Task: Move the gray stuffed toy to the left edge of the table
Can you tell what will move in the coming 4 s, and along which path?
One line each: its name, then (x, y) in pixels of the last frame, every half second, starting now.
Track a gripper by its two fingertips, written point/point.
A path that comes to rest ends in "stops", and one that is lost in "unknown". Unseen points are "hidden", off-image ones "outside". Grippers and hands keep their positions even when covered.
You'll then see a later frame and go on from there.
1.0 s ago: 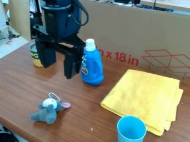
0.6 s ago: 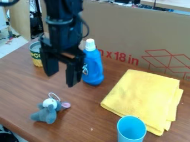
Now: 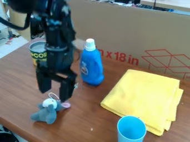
gray stuffed toy: (49, 111) (49, 111) (47, 106) (22, 78) (0, 66) (0, 80) (3, 82) (5, 83) (6, 83)
black robot gripper: (46, 90)/(64, 100) (40, 105)/(57, 114) (39, 104)/(52, 109) (15, 76)/(28, 81) (0, 66)/(1, 70) (0, 79)/(4, 83) (0, 82)/(10, 84) (0, 64)/(18, 68) (4, 55)/(29, 59)

